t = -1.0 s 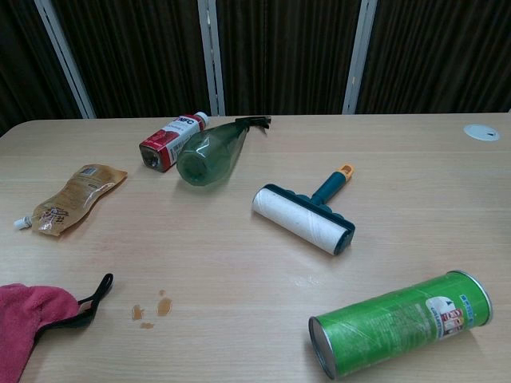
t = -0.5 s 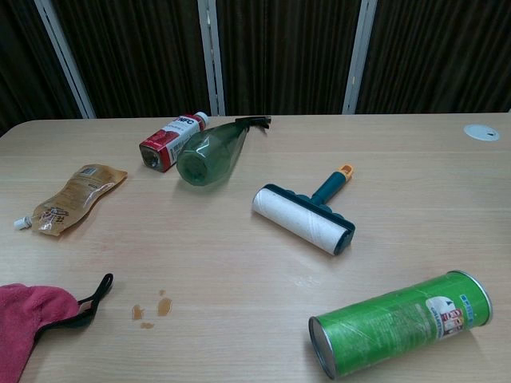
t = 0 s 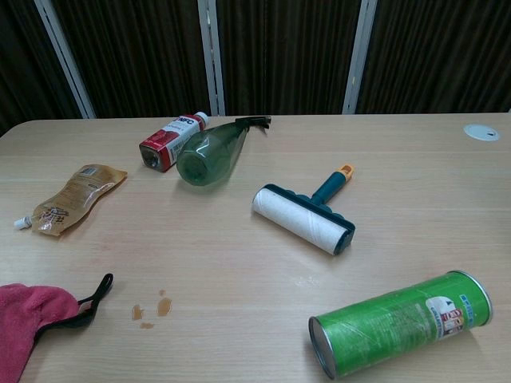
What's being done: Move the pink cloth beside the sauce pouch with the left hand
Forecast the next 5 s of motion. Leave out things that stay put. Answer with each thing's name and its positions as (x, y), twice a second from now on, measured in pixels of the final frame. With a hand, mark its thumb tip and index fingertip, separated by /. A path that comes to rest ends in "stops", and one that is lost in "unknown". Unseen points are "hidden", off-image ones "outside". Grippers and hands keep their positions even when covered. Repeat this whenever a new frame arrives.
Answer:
pink cloth: (22, 327) (22, 327) (22, 327) (22, 328) (34, 306) (95, 265) (152, 295) (155, 321) (129, 307) (96, 284) (120, 293)
left robot hand: outside outside outside (0, 334)/(4, 290) (8, 305)/(19, 260) (74, 259)/(81, 217) (135, 290)/(142, 247) (134, 327)/(146, 285) (109, 307)/(121, 268) (78, 278)/(88, 241) (104, 289)/(113, 251)

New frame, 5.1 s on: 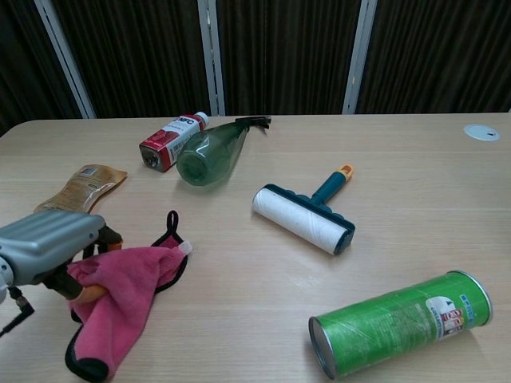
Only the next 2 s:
pink cloth: (124, 294) (162, 315) (109, 274) (90, 182) (84, 211)
left robot hand: (107, 290)/(116, 252) (148, 318)/(160, 276) (90, 268)/(97, 232) (71, 175)/(73, 141) (50, 169)/(70, 118)

